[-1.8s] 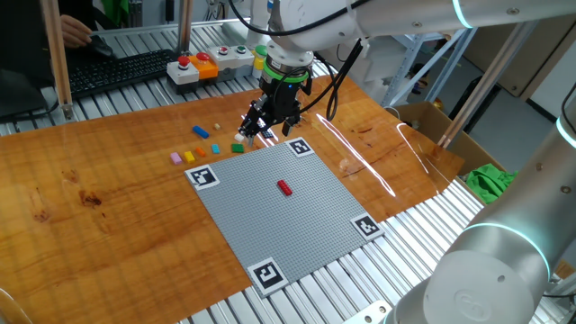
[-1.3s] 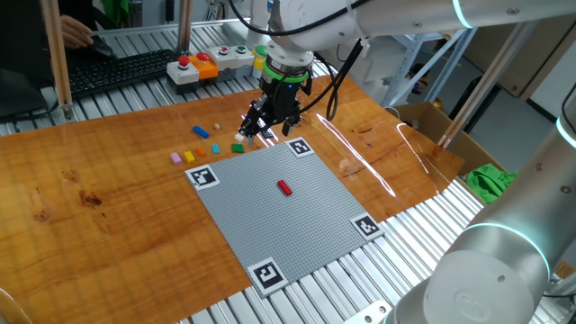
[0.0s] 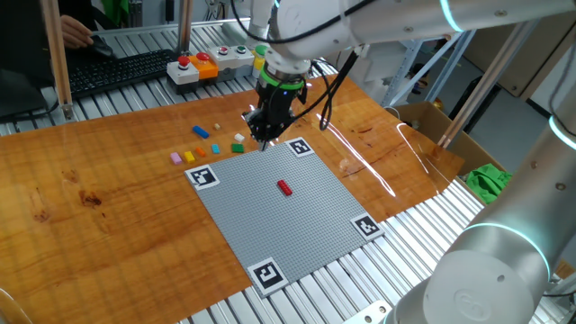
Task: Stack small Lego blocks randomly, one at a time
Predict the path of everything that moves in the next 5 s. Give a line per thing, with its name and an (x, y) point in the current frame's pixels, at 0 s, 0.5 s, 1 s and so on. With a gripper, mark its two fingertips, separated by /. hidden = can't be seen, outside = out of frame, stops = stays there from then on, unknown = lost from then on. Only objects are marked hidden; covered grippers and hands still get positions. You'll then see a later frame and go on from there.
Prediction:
gripper: (258, 150)/(264, 149) (261, 154)/(261, 154) (257, 151)/(257, 151) (250, 147)/(255, 146) (246, 142)/(252, 141) (244, 138)/(251, 138) (241, 136)/(254, 135) (241, 136)/(254, 135) (240, 136)/(253, 135) stops

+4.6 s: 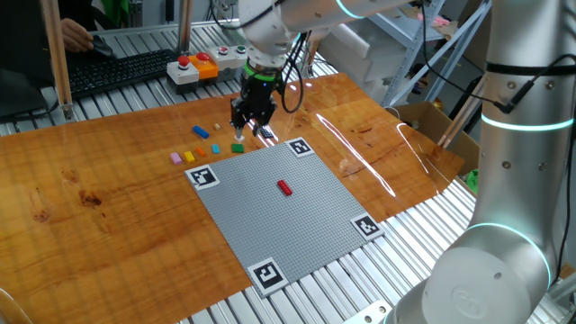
gripper: (239, 138)/(252, 136) (235, 139)/(248, 138) (234, 144)/(247, 143) (232, 145)/(245, 144) (232, 148)/(245, 147) (232, 149)/(245, 148) (233, 149)/(244, 148) (234, 147)/(243, 147) (237, 147)/(246, 147) (242, 154)/(251, 153) (242, 155)/(251, 153)

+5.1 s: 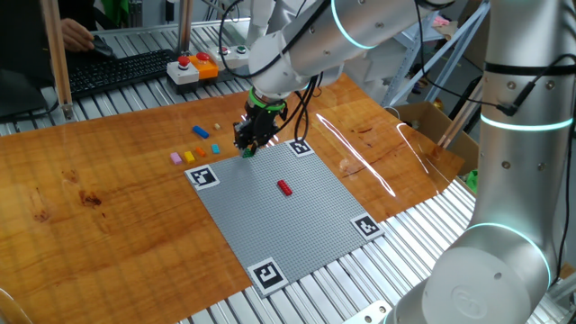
green Lego brick: (248, 153) (248, 153) (247, 153) (247, 152) (258, 156) (271, 166) (275, 170) (275, 173) stops
gripper: (242, 155)/(251, 153) (242, 154)/(251, 153) (241, 154)/(250, 153) (242, 154)/(250, 152) (257, 159)/(266, 157) (267, 168)/(276, 166) (270, 172)/(279, 170) (272, 175)/(281, 173) stops

